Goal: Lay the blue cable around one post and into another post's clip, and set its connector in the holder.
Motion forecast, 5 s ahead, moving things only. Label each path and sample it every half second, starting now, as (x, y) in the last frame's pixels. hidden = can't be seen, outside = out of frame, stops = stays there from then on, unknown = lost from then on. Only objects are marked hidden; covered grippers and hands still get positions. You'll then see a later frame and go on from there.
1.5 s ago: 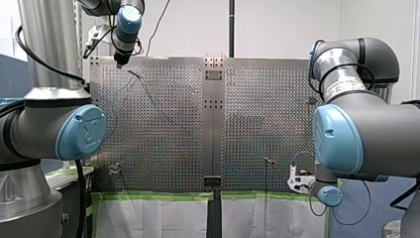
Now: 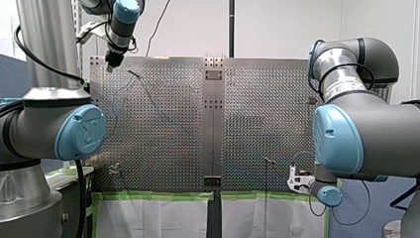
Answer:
robot's left gripper: (113, 66) (112, 65) (112, 65) (120, 77) (136, 102) (152, 132) (157, 157) (169, 170) (186, 177) (203, 176) (214, 172)

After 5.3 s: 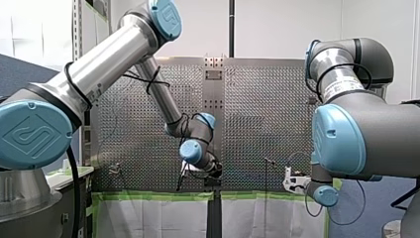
robot's left gripper: (220, 173) (226, 169) (235, 170) (237, 165) (240, 163) (244, 161) (248, 163) (245, 169) (242, 165) (241, 166) (238, 169)
robot's right gripper: (299, 178) (301, 183) (306, 181) stops

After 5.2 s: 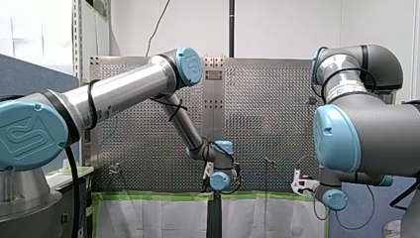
robot's left gripper: (237, 169) (239, 167) (242, 166) (242, 166) (243, 166) (245, 166) (247, 164) (255, 166) (264, 165) stops
robot's right gripper: (306, 182) (307, 182) (308, 182) (309, 181) (310, 181) (310, 181) (311, 181) (312, 181) (315, 180) stops

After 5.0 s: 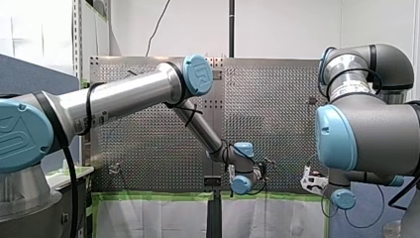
robot's left gripper: (264, 167) (260, 166) (257, 165) (257, 164) (259, 166) (257, 163) (255, 162) (255, 161) (253, 160) (251, 165) (249, 167)
robot's right gripper: (317, 178) (316, 177) (318, 176) (317, 174) (316, 172) (315, 169) (313, 166) (313, 163) stops

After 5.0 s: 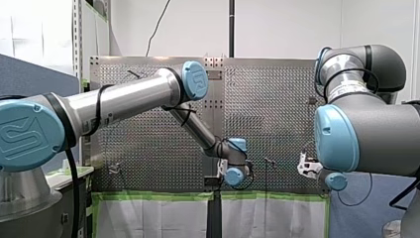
robot's left gripper: (249, 167) (253, 167) (258, 172) (264, 166) (264, 166) (263, 166) (258, 160) (250, 144) (245, 130) (236, 125) (228, 115)

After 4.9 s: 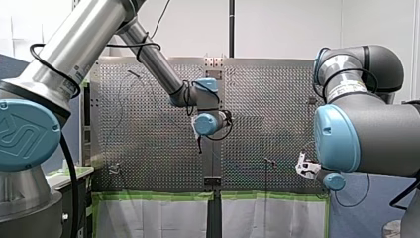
blue cable: (186, 134) (186, 134) (185, 133) (185, 133) (185, 132) (184, 129) (184, 127) (184, 125) (184, 123) stops
robot's left gripper: (229, 117) (221, 106) (208, 98) (198, 105) (188, 121) (181, 130) (176, 148) stops
robot's right gripper: (309, 165) (308, 166) (306, 165) (305, 165) (305, 165) (307, 155) (307, 144) (303, 133) (300, 124) (298, 115) (301, 109)

